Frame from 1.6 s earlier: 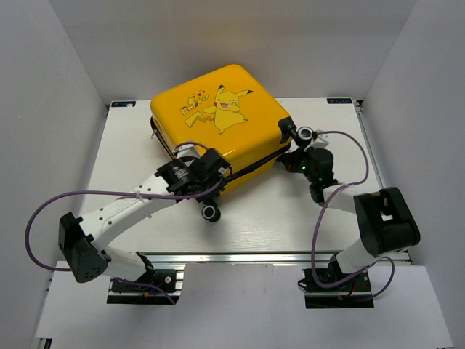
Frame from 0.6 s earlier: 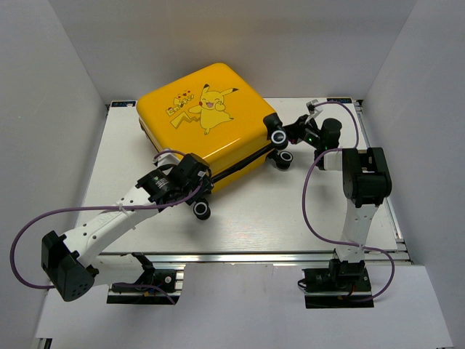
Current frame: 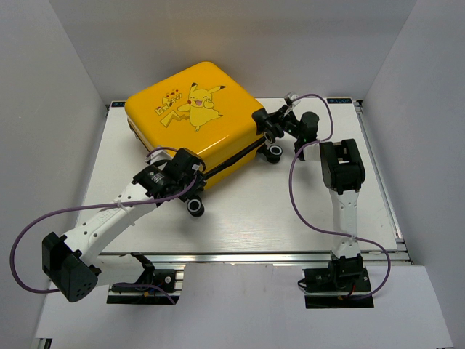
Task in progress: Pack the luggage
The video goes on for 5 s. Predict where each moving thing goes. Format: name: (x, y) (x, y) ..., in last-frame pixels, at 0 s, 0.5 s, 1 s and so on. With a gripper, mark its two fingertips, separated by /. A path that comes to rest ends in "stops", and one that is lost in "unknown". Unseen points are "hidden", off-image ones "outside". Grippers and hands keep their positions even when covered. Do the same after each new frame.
yellow Pikachu suitcase: (197, 128) (195, 132) (193, 136) (193, 136) (192, 136) (187, 137) (184, 135) (201, 130) (213, 142) (220, 149) (222, 151)
robot's left gripper: (190, 190)/(200, 178) (206, 156)/(232, 152) (247, 170)/(270, 175) (243, 169)/(267, 175) (242, 172)/(261, 175) (227, 187)/(245, 189) (205, 212)/(218, 211) (184, 225)/(202, 221) (185, 181)/(211, 172) (219, 183)/(242, 192) (211, 214)/(232, 225)
robot's right gripper: (261, 116)/(261, 116) (268, 137)/(268, 137) (261, 153)/(261, 153) (263, 156)/(263, 156) (263, 156)/(263, 156) (257, 148)/(257, 148) (245, 128)/(245, 128) (258, 117)/(258, 117) (280, 162)/(280, 162) (275, 173)/(275, 173) (276, 174)/(276, 174)

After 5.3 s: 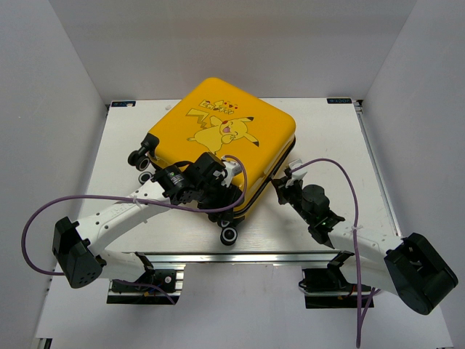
yellow Pikachu suitcase: (222, 151) (220, 150) (218, 147) (213, 143) (213, 143) (196, 145) (200, 151) (205, 153) (203, 153) (207, 141) (217, 133)
robot's left gripper: (220, 213)/(233, 219) (214, 211)/(227, 217) (212, 209)/(227, 212) (210, 204)/(226, 206) (208, 205)/(224, 207) (197, 206)/(214, 205) (174, 180)/(202, 170) (131, 161)/(149, 143) (116, 172)/(127, 150) (128, 139)/(135, 122) (143, 135)/(153, 120)
robot's right gripper: (271, 180)/(271, 180) (273, 182)/(273, 182) (291, 153)/(291, 153) (295, 131)/(295, 131) (290, 122)/(290, 122) (265, 114)/(265, 114) (273, 156)/(273, 156) (277, 162)/(277, 162) (277, 161)/(277, 161) (277, 162)/(277, 162) (289, 144)/(289, 144)

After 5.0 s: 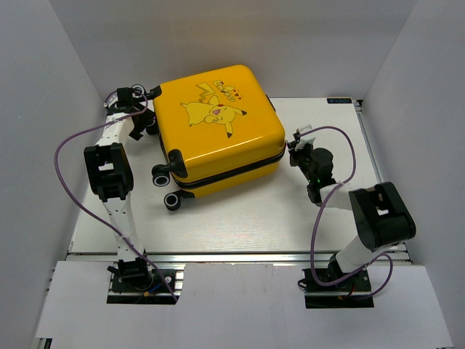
yellow Pikachu suitcase: (217, 132) (216, 126) (217, 127) (221, 139) (225, 143) (225, 142) (225, 142) (226, 142) (228, 140) stops
robot's left gripper: (143, 134)/(153, 119) (140, 128)/(152, 113) (145, 121)/(157, 108) (165, 116)/(182, 109) (166, 107)/(185, 100) (127, 117)/(150, 102) (134, 153)/(151, 135) (146, 148)/(154, 136) (145, 140)/(153, 130) (146, 133)/(156, 123) (147, 123)/(158, 115)
robot's right gripper: (289, 143)/(289, 143) (278, 124)/(278, 124) (273, 122)/(273, 122) (275, 167)/(275, 167) (278, 177)/(278, 177) (273, 178)/(273, 178) (274, 179)/(274, 179) (274, 182)/(274, 182) (287, 169)/(287, 169) (307, 140)/(307, 140) (301, 122)/(301, 122)

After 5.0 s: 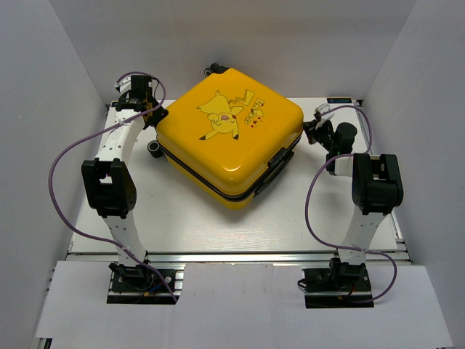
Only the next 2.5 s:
yellow Pikachu suitcase: (229, 137) (222, 136) (218, 144) (215, 153) stops
robot's left gripper: (148, 124)/(158, 115) (144, 116)/(155, 109) (140, 116)/(151, 109) (130, 124)/(150, 112) (105, 126)/(129, 109) (88, 161)/(114, 142)
robot's right gripper: (302, 123)/(302, 123) (284, 123)/(284, 123) (285, 143)/(285, 143) (294, 136)/(317, 131) (322, 126)/(348, 131) (329, 139)/(355, 145)

